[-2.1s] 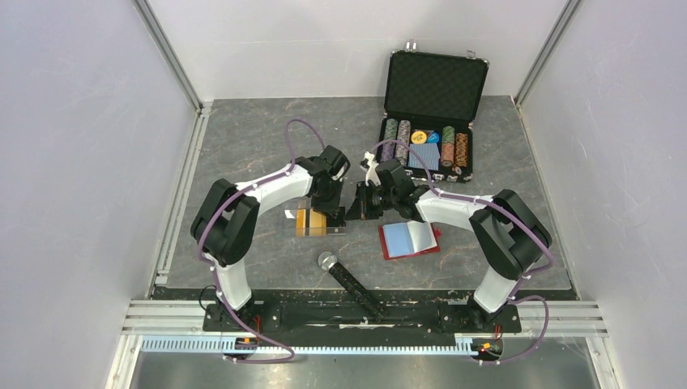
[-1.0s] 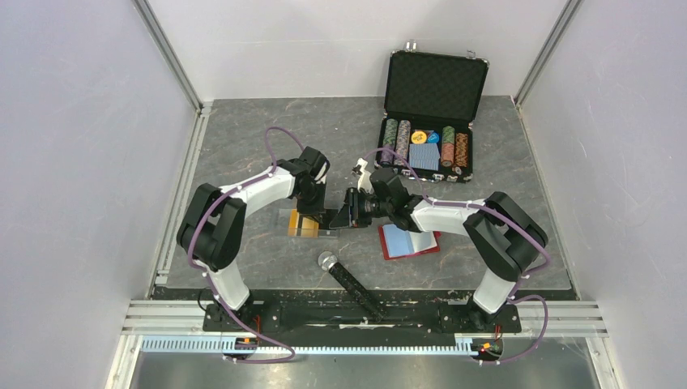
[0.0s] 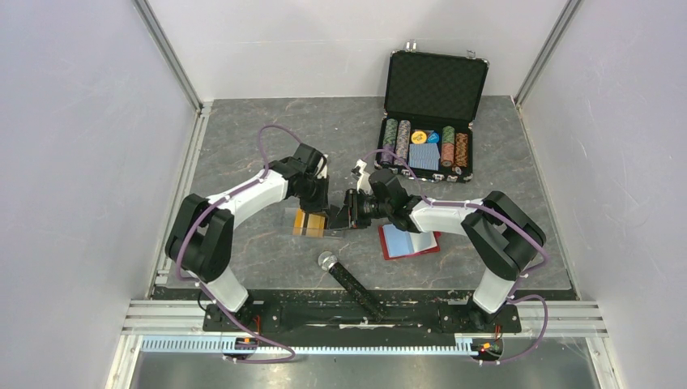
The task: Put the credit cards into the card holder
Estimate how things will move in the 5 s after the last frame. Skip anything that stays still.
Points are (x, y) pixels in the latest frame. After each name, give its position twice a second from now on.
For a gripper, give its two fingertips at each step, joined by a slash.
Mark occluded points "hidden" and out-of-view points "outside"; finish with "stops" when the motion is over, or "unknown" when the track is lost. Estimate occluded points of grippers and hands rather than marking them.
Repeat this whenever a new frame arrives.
clear tray with orange cards: (316, 222) (322, 222) (330, 222) (333, 222) (336, 222) stops
black credit card: (335, 222) (341, 223) (349, 224) (352, 224) (355, 224) stops
robot's left gripper: (329, 215)/(329, 215) (336, 217)/(338, 217) (345, 216)/(347, 215) (348, 216)/(351, 216) (351, 216)/(354, 215) (354, 215)/(358, 215) (342, 221)/(351, 219) (334, 221)/(344, 220) (330, 217)/(339, 215) (337, 221)/(346, 219) (346, 219)/(353, 217)
robot's right gripper: (331, 227)/(334, 227) (331, 227)/(334, 227) (335, 216)/(338, 216) (348, 209)/(352, 209) (359, 206)/(363, 206) (363, 206)/(368, 205) (371, 213)/(378, 212) (364, 206)/(366, 206) (354, 215)/(354, 215) (360, 223)/(360, 223) (360, 225)/(360, 225)

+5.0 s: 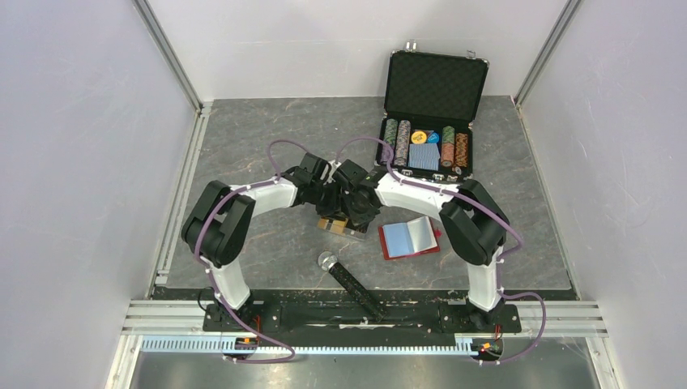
clear tray with orange cards: (339, 222) (341, 222) (343, 223) (345, 222) (346, 221) (346, 221) (346, 221) (346, 221) (346, 221) (335, 218) (306, 210)
black credit card: (359, 224) (360, 224) (362, 225) (365, 223) (358, 215) (347, 190) (350, 199) (354, 201) (408, 205) (414, 220) (415, 224)
black credit card: hidden hidden hidden hidden (363, 225) (363, 225) (363, 225) (363, 225) (363, 225) (350, 222) (323, 213)
robot's left gripper: (346, 219)/(353, 217) (351, 221)/(354, 220) (355, 223)/(355, 223) (363, 225)/(365, 225) (359, 221)/(359, 221) (346, 194)/(346, 194) (349, 201)/(349, 201) (349, 208)/(353, 204) (382, 224)/(384, 223) (371, 227)/(371, 227) (354, 225)/(354, 225)
robot's right gripper: (360, 225)/(360, 225) (358, 227)/(358, 227) (361, 228)/(361, 228) (365, 206)/(365, 206) (377, 197)/(387, 196) (367, 197)/(383, 196) (359, 198)/(361, 198) (361, 200)/(361, 200) (415, 203)/(415, 203) (419, 218)/(419, 218) (419, 223)/(419, 223)

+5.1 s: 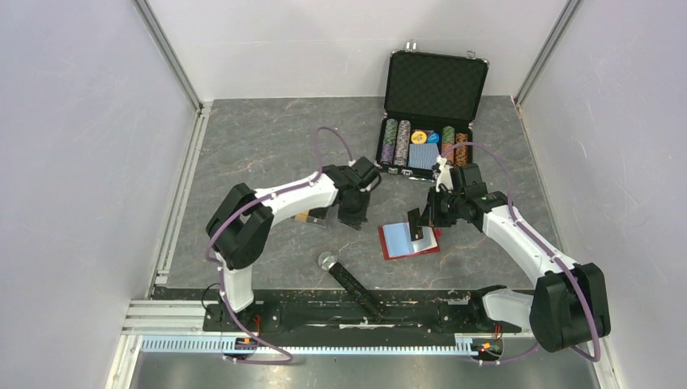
black credit card: (415, 225) (412, 234) (409, 236) (408, 238) (407, 238) (407, 239) (399, 239) (394, 242) (399, 245) stops
robot's left gripper: (359, 228)/(359, 228) (375, 243)/(375, 243) (376, 243)/(376, 243) (376, 243)/(376, 243) (377, 243)/(377, 243) (377, 243)/(377, 243) (377, 243)/(377, 243) (376, 244)/(376, 244) (370, 237)/(375, 237) (384, 240)/(392, 240) (391, 240)/(400, 239)
robot's right gripper: (419, 223)/(419, 223) (417, 232)/(417, 232) (411, 234)/(411, 234) (416, 235)/(416, 235) (415, 238)/(415, 238) (412, 237)/(412, 237) (405, 238)/(405, 238) (395, 241)/(400, 243) (389, 240)/(411, 242) (400, 235)/(416, 235) (410, 246)/(412, 246)

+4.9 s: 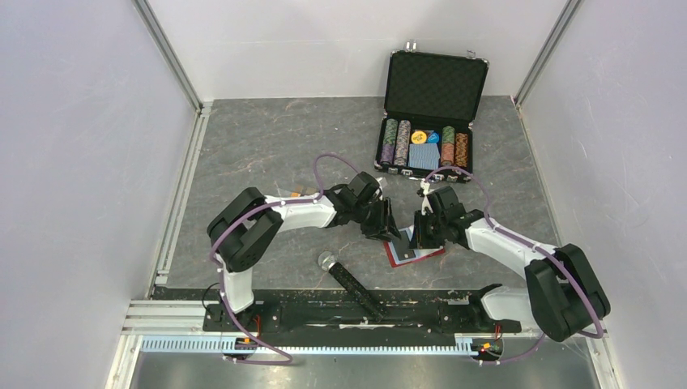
red card holder: (414, 244) (414, 244) (414, 244) (388, 242) (376, 242) stops
black credit card: (404, 246) (403, 246) (403, 244) (382, 242) (376, 241) (382, 241) stops
robot's left gripper: (391, 239)/(400, 237) (390, 242)/(399, 240) (396, 241)/(397, 241) (381, 237)/(381, 237) (373, 239)/(383, 240) (389, 238)/(402, 238) (339, 196)/(349, 189) (299, 204)/(312, 199) (306, 213)/(318, 210) (313, 213)/(313, 213) (314, 210)/(314, 210)
robot's right gripper: (410, 246)/(412, 246) (410, 245)/(410, 245) (409, 245)/(409, 245) (403, 237)/(407, 237) (401, 234)/(406, 234) (403, 230)/(408, 230) (392, 232)/(400, 231) (373, 227)/(383, 226) stops

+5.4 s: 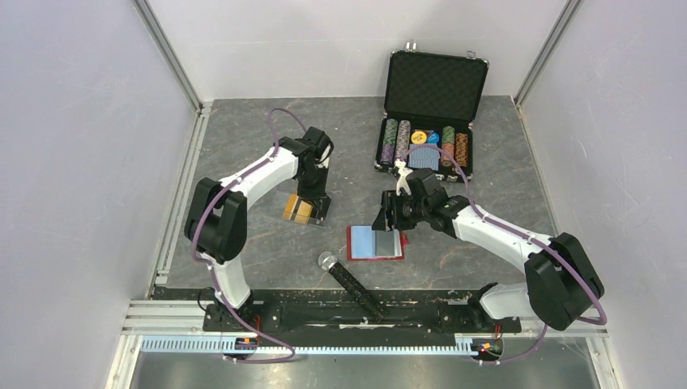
black credit card: (320, 211) (320, 211) (318, 209) (336, 223) (355, 234) (367, 232) stops
robot's left gripper: (321, 207)/(321, 207) (325, 207)/(325, 207) (318, 202)/(318, 202) (323, 202)/(323, 202) (354, 233)/(354, 233) (365, 230)/(365, 230) stops
robot's right gripper: (373, 227)/(384, 226) (374, 227)/(385, 226) (376, 227)/(387, 225) (380, 228)/(391, 226) (388, 237)/(395, 236) (394, 242)/(396, 242) stops

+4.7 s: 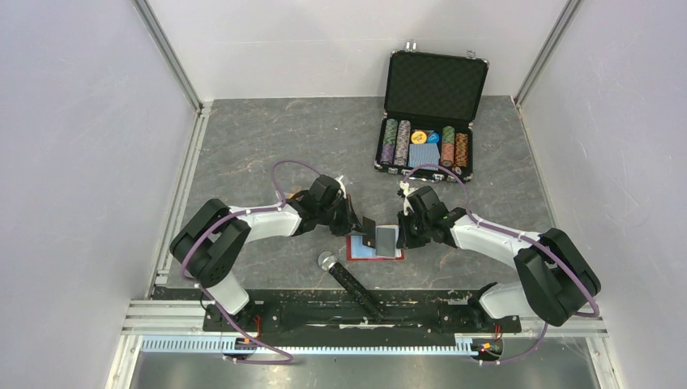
black credit card: (369, 232) (369, 232) (370, 228) (371, 234) (372, 238) (373, 241) (375, 241) (376, 241) (381, 240) (388, 240) (392, 241)
robot's left gripper: (366, 232)/(366, 232) (366, 231)/(366, 231) (367, 228)/(367, 228) (369, 233)/(369, 233) (368, 239)/(368, 239) (370, 241)/(370, 241) (372, 241)/(372, 241) (374, 241)/(374, 241) (378, 241)/(378, 241) (382, 242)/(385, 241) (385, 242)/(392, 240)

